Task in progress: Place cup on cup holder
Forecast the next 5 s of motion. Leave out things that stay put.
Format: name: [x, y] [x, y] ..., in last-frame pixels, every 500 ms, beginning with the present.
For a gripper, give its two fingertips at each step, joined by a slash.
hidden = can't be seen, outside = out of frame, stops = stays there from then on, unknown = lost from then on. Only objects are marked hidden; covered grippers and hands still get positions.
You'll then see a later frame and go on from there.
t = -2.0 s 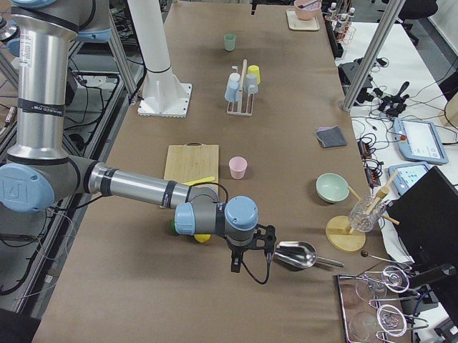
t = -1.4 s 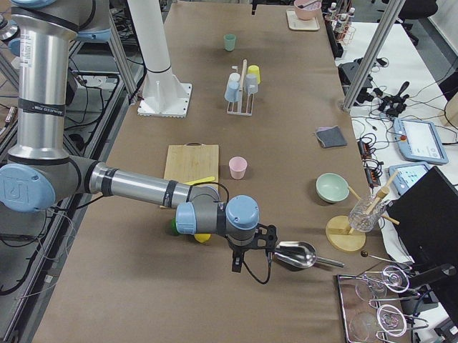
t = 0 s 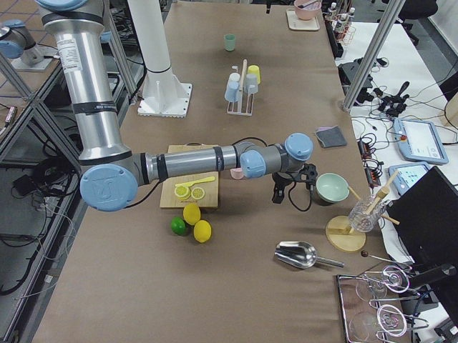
robot's left gripper: [269, 9]/[268, 15] [284, 8]/[284, 15] [290, 8]/[292, 15] [283, 15]/[285, 24] [275, 25]/[277, 34] [270, 29]/[268, 39] [263, 32]/[259, 41] [255, 36]/[250, 45] [248, 40]/[242, 49] [245, 41]/[238, 49] [242, 42]/[234, 50]
robot's right gripper: [276, 180]/[274, 199] [278, 162]/[278, 179] [276, 155]/[275, 171] [270, 163]/[269, 178] [264, 166]/[261, 182] [260, 164]/[257, 180] [259, 161]/[257, 177] [255, 162]/[254, 177] [250, 162]/[248, 178] [244, 164]/[242, 179] [239, 167]/[238, 183]

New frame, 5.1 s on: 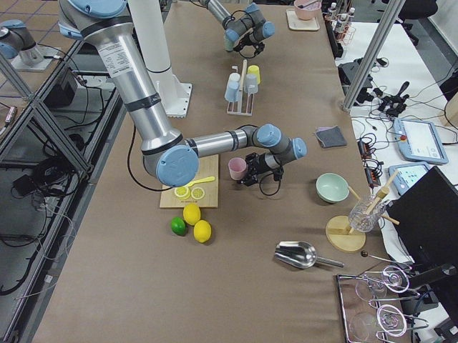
pink cup: [238, 168] [238, 168] [238, 168] [240, 169] [244, 171] [248, 172] [253, 166] [258, 158] [264, 149] [269, 139] [274, 129]
green cup: [230, 42] [230, 42] [230, 42] [229, 42] [228, 42] [227, 42] [231, 39] [236, 36] [246, 32] [259, 28] [272, 24]
robot's left gripper: [241, 42]/[234, 50] [238, 43]/[231, 51] [236, 42]/[228, 50] [234, 42]/[226, 50] [233, 42]/[225, 50] [230, 43]/[224, 49] [231, 43]/[225, 48] [235, 40]/[230, 46] [247, 32]/[243, 39] [263, 28]/[260, 34] [276, 26]/[275, 32]
robot's right gripper: [239, 167]/[238, 183] [238, 167]/[237, 182] [237, 167]/[235, 180] [235, 167]/[234, 179] [237, 166]/[235, 178] [247, 170]/[245, 183] [262, 163]/[261, 177] [265, 154]/[264, 168] [268, 141]/[268, 156] [271, 125]/[272, 140] [275, 117]/[279, 129]

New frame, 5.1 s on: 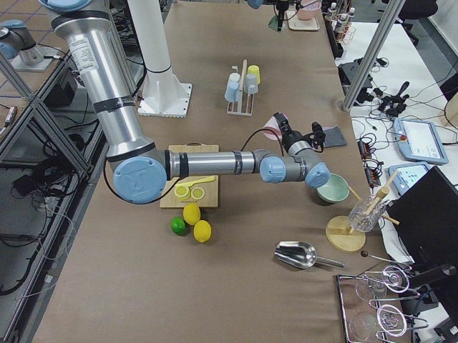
pink cup: [275, 126] [278, 105] [278, 94] [278, 86] [276, 78] [272, 74] [268, 69] [263, 71] [259, 71] [254, 71] [253, 72]
green cup: [276, 23] [289, 17] [292, 12] [293, 7] [289, 7] [272, 18] [255, 29] [249, 39] [244, 47] [243, 51] [242, 53]
robot's left gripper: [279, 25]/[278, 32] [293, 19]/[293, 24] [304, 9]/[304, 11] [306, 5]/[305, 4] [298, 4]/[296, 1] [280, 18]/[276, 16] [262, 28]/[257, 26] [253, 38]/[248, 37] [251, 45]/[246, 44] [249, 50]/[244, 49] [248, 53]/[243, 52]
robot's right gripper: [276, 114]/[280, 126] [276, 97]/[284, 104] [280, 81]/[290, 84] [279, 74]/[290, 75] [271, 73]/[282, 73] [264, 69]/[275, 68] [261, 65]/[272, 63] [258, 65]/[270, 62] [251, 67]/[263, 64] [246, 67]/[258, 64] [246, 68]/[257, 65]

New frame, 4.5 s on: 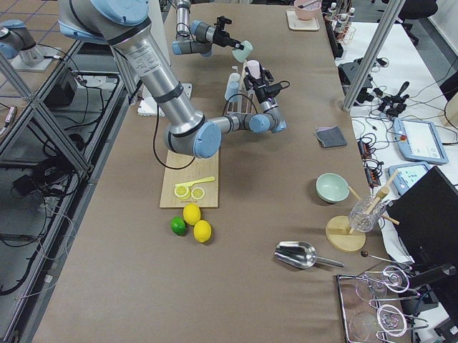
pink cup: [253, 71] [253, 72] [253, 75] [253, 84] [252, 88] stops
green cup: [243, 51] [242, 54] [242, 56] [242, 57] [242, 60] [240, 64] [238, 69] stops
robot's left gripper: [249, 50]/[244, 49] [248, 53]/[243, 52] [249, 54]/[244, 53] [249, 56]/[244, 56] [249, 57]/[245, 57] [249, 57]/[245, 57] [249, 56]/[243, 56] [253, 49]/[247, 49] [264, 40]/[259, 43] [276, 50]/[271, 59] [285, 47]/[281, 56]
robot's right gripper: [246, 67]/[258, 64] [246, 68]/[257, 65] [246, 68]/[257, 65] [246, 69]/[261, 64] [254, 72]/[271, 68] [267, 79]/[283, 78] [275, 79]/[288, 82] [275, 79]/[285, 86] [276, 82]/[284, 92] [261, 94]/[266, 109] [238, 116]/[242, 133]

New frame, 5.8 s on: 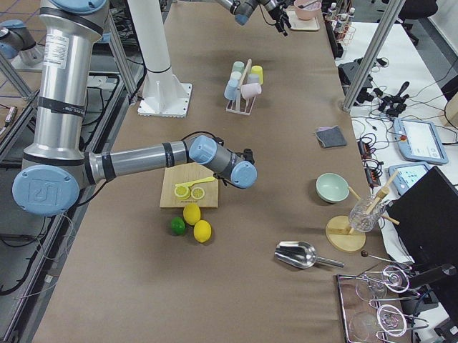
robot's left gripper: [290, 29]/[286, 37] [288, 21]/[286, 29] [285, 13]/[283, 20] [276, 8]/[274, 15] [264, 8]/[262, 14] [259, 9]/[257, 14] [257, 11]/[256, 16] [256, 11]/[255, 16] [254, 10]/[253, 15] stops
robot's right gripper: [212, 145]/[213, 165] [208, 154]/[206, 176] [208, 171]/[203, 192] [216, 192]/[214, 213] [228, 201]/[228, 222] [230, 207]/[227, 229] [234, 208]/[229, 231] [235, 208]/[232, 231] stops

